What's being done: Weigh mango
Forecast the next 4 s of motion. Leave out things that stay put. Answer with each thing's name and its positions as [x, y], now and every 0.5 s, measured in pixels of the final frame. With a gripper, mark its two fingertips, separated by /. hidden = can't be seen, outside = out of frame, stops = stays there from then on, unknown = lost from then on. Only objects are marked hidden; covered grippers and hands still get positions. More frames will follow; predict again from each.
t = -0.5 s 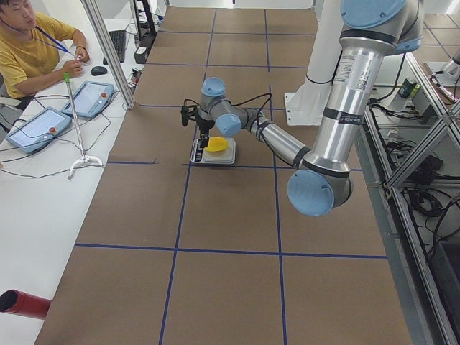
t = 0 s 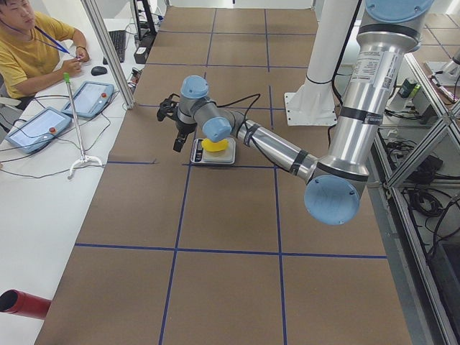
black robot gripper: [178, 152]/[175, 150] [177, 152]/[174, 151] [175, 153]/[172, 151] [174, 166]/[170, 164] [173, 191]/[169, 189] [172, 216]/[168, 214] [173, 231]/[172, 228] [176, 244]/[177, 240] [178, 256]/[182, 252]

